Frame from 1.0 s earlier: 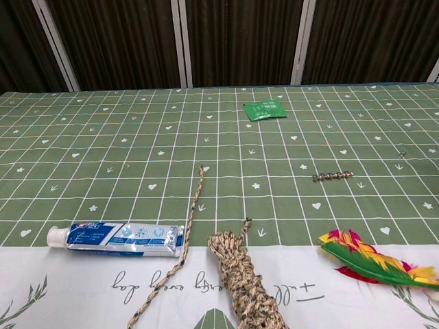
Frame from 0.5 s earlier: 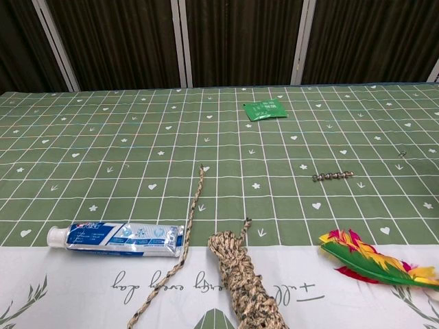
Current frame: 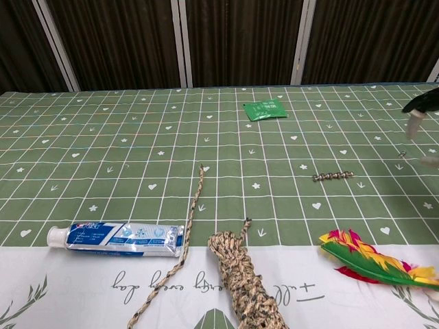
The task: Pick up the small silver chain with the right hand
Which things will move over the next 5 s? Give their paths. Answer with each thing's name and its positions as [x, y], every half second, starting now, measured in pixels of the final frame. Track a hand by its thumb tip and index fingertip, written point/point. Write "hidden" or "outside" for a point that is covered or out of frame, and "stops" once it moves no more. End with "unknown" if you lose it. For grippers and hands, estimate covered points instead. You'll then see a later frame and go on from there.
small silver chain: [333, 176] [333, 176] [333, 176] [333, 176] [333, 176] [334, 174] [338, 161] [349, 147] [362, 130] [383, 119] [408, 126]
right robot hand: [420, 160]/[410, 138] [366, 170]/[360, 153] [355, 174]/[353, 160] [353, 177]/[353, 167] [350, 178]/[350, 171] [350, 176]/[351, 169] [355, 159]/[356, 153] [362, 141]/[364, 135] [375, 123]/[375, 116] [396, 112]/[397, 106] [421, 117]/[422, 111]

